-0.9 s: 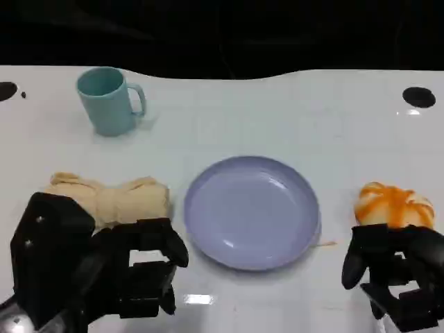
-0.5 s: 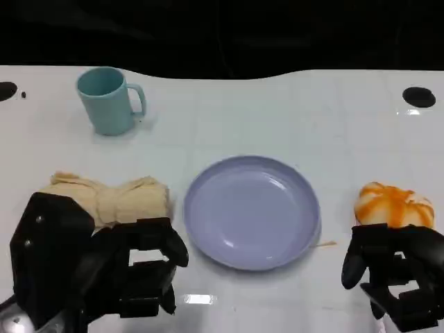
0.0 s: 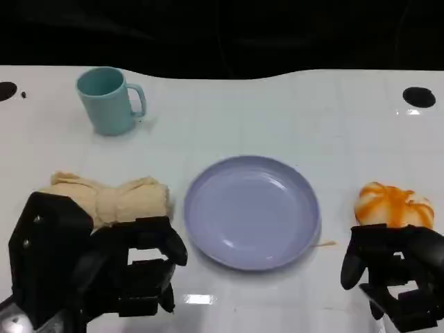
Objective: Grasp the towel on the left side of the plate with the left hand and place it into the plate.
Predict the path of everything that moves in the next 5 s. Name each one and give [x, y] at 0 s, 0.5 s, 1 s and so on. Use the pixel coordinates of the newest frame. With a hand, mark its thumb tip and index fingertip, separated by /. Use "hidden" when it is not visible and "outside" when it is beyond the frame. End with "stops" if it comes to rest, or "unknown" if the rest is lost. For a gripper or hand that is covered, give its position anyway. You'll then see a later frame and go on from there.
rolled beige towel: [103, 202] [103, 202] [103, 202] [103, 202] [102, 202] [97, 201] [102, 189] [164, 155] [218, 180] [241, 212] [241, 212]
left robot hand: [173, 263]/[184, 263] [166, 252]/[175, 209] [150, 242]/[161, 186] [128, 233]/[143, 184] [110, 225]/[127, 182] [105, 219]/[121, 180] [114, 205]/[123, 156] [179, 179]/[185, 125] [221, 206]/[241, 153] [225, 229]/[266, 162] [217, 226]/[248, 153]

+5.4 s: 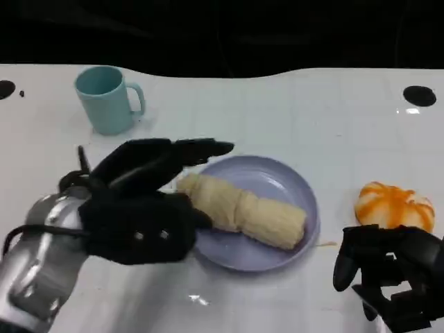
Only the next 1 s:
left robot hand: [210, 223]/[232, 146] [187, 238]/[205, 204] [169, 249]/[183, 250]

